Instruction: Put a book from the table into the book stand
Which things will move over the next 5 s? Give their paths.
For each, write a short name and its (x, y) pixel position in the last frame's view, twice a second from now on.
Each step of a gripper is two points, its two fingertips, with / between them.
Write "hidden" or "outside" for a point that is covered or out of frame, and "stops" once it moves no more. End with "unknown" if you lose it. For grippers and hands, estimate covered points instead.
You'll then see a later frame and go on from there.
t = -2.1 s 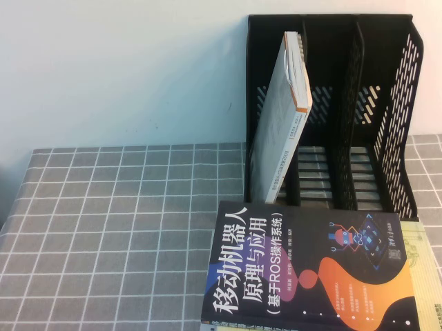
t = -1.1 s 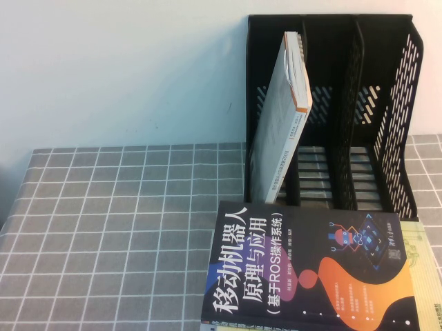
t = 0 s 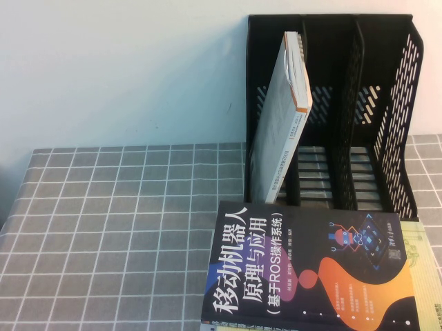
dark book with orange and purple cover art: (309, 268) (309, 268) (309, 268) (309, 268) (309, 268) (309, 268) (309, 268) (303, 267) (282, 266) (268, 267) (264, 268)
left gripper: outside outside outside outside outside outside (33, 231)/(34, 236) (98, 231)/(100, 239) (137, 235)/(138, 243) (169, 240)/(167, 247) (166, 226)/(147, 246)
right gripper: outside outside outside outside outside outside (426, 265)/(428, 277) (403, 266)/(406, 279) (381, 263)/(384, 275) (367, 270)/(369, 283) (363, 278)/(364, 290)

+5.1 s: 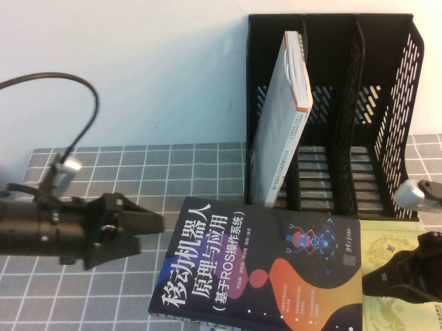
dark book with orange and purple cover art: (264, 268) (264, 268) (264, 268) (261, 206) (258, 143) (292, 95) (308, 64) (283, 65) (282, 70) (298, 87) (311, 109)
white book with orange stripe: (280, 121) (280, 121) (280, 121) (280, 121) (280, 121) (276, 121) (268, 121) (249, 122) (247, 121) (251, 120) (251, 120)
thin book with pale blue spine: (286, 123) (286, 123) (286, 123) (286, 123) (286, 123) (285, 123) (282, 123) (265, 123) (260, 123) (264, 123) (265, 123)
left gripper: (164, 223)/(140, 246) (166, 223)/(150, 248) (211, 239)/(193, 254) (215, 176)/(203, 187) (220, 113)/(213, 120) (268, 42)/(261, 48) (293, 1)/(287, 8) (272, 1)/(266, 7) (287, 3)/(279, 10) (308, 14)/(298, 20) (316, 27)/(301, 32)
right gripper: (363, 279)/(364, 292) (363, 279)/(364, 292) (363, 279)/(364, 292) outside outside outside (440, 242)/(441, 256) outside (441, 244)/(441, 258) outside outside

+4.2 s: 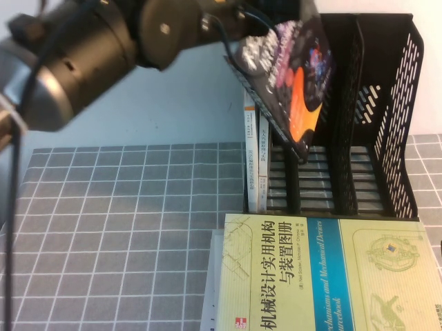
dark book with orange and purple cover art: (290, 73) (303, 96) (316, 118) (319, 128) (315, 128) stops
thin book with pale blue spine: (264, 123) (265, 123) (266, 123) (271, 123) (281, 123) stops
left gripper: (304, 6)/(296, 12) (311, 19)/(299, 24) (319, 33)/(302, 37) (277, 78)/(262, 68) (203, 145)/(191, 112) (162, 233)/(158, 230) (142, 258)/(146, 266) (135, 249)/(142, 258) (55, 251)/(60, 261) (5, 300)/(8, 304) (3, 315)/(6, 319)

